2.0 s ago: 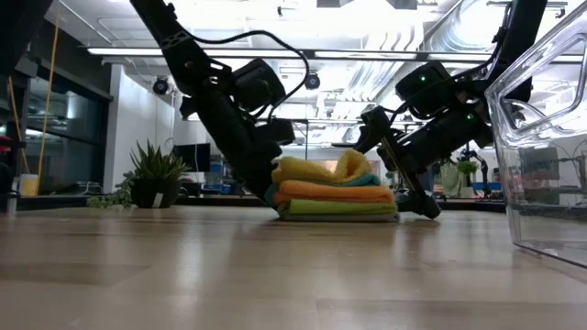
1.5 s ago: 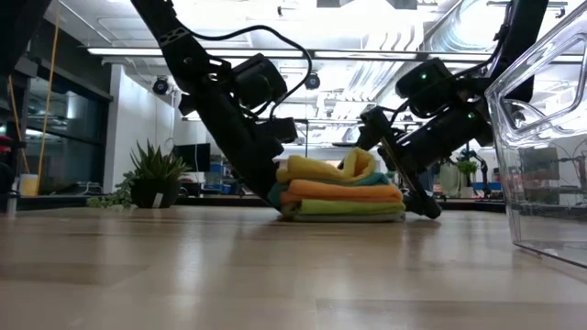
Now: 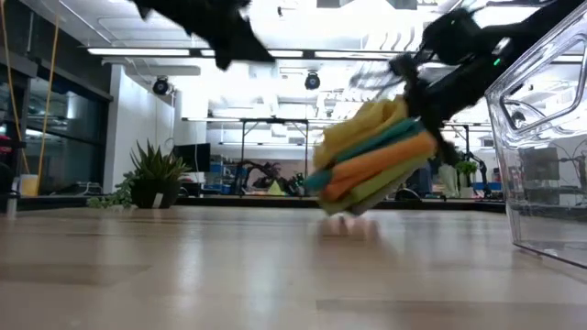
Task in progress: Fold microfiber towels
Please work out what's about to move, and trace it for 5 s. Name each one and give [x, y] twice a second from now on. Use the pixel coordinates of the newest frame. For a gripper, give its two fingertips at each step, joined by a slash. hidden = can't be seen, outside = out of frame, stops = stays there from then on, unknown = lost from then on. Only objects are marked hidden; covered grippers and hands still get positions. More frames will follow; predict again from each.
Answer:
stack of folded colorful towels: [372, 158] [438, 53] hidden hidden [571, 9] [567, 28] [564, 52] [569, 77] [567, 142] [565, 188] [566, 190]
robot's left gripper: [276, 68]/[276, 68] outside outside outside stops
robot's right gripper: [370, 144]/[372, 146] [430, 44]/[431, 48] outside outside outside outside outside outside outside outside outside

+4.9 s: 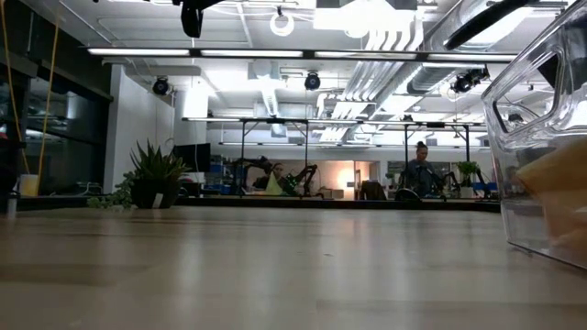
stack of folded colorful towels: [566, 191] [566, 189] [566, 186] [566, 185] [566, 185] [567, 185] [564, 187] [555, 189] [553, 183] stops
clear plastic bin: [548, 144] [548, 144] [547, 143] [547, 143] [547, 143] [545, 145] [538, 149] [531, 152] stops
robot's right gripper: outside outside outside outside outside outside outside outside [580, 51]/[580, 51] [472, 139]/[472, 139] [467, 112]/[467, 112]

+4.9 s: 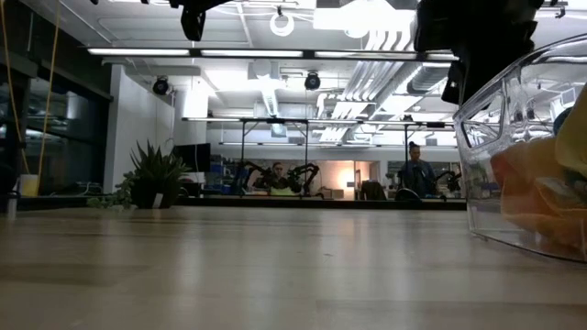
stack of folded colorful towels: [553, 183] [553, 183] [553, 183] [553, 183] [564, 183] [570, 181] stops
clear plastic bin: [533, 151] [533, 151] [533, 151] [533, 151] [542, 153] [550, 155] stops
robot's left gripper: outside outside outside outside outside outside outside [244, 1]/[244, 1] outside outside [154, 10]/[154, 10]
robot's right gripper: [464, 119]/[464, 119] [459, 86]/[459, 86] [442, 124]/[442, 124] [437, 135]/[437, 135] [454, 121]/[454, 121] [464, 110]/[464, 110] outside outside [477, 55]/[477, 55] outside outside

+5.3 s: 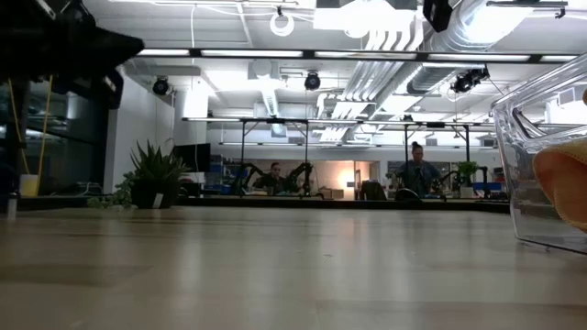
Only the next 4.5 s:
robot's left gripper: [142, 41]/[142, 41] [149, 75]/[149, 75] stops
robot's right gripper: outside outside [474, 3]/[474, 3] [476, 18]/[476, 18] [452, 95]/[452, 95] [451, 119]/[451, 119] stops

